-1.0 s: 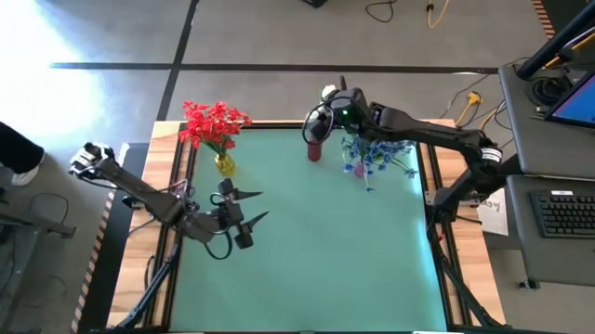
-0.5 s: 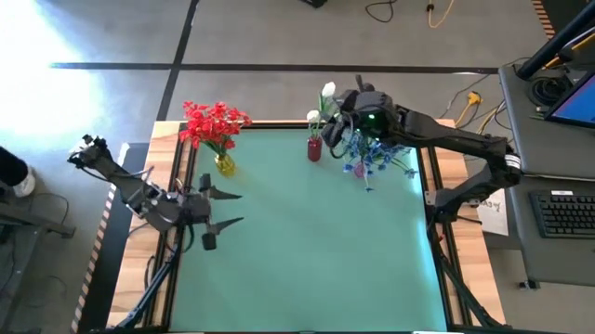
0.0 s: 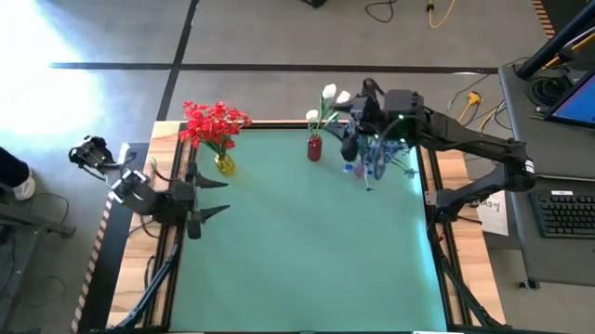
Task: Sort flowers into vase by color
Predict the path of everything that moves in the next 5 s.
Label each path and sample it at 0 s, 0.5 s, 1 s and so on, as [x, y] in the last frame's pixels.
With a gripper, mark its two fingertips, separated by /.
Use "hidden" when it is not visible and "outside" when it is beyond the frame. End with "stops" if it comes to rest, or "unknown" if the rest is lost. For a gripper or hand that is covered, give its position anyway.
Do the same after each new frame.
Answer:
robot's left gripper: [230, 188]/[231, 207] [209, 178]/[209, 196] [208, 190]/[204, 209] [213, 227]/[202, 243] [223, 226]/[214, 242] [229, 200]/[229, 217] [230, 193]/[232, 209] stops
robot's right gripper: [323, 123]/[330, 106] [357, 155]/[359, 136] [395, 173]/[394, 154] [412, 186]/[407, 168] [388, 197]/[385, 181] [380, 200]/[378, 186] [375, 198]/[374, 186] stops

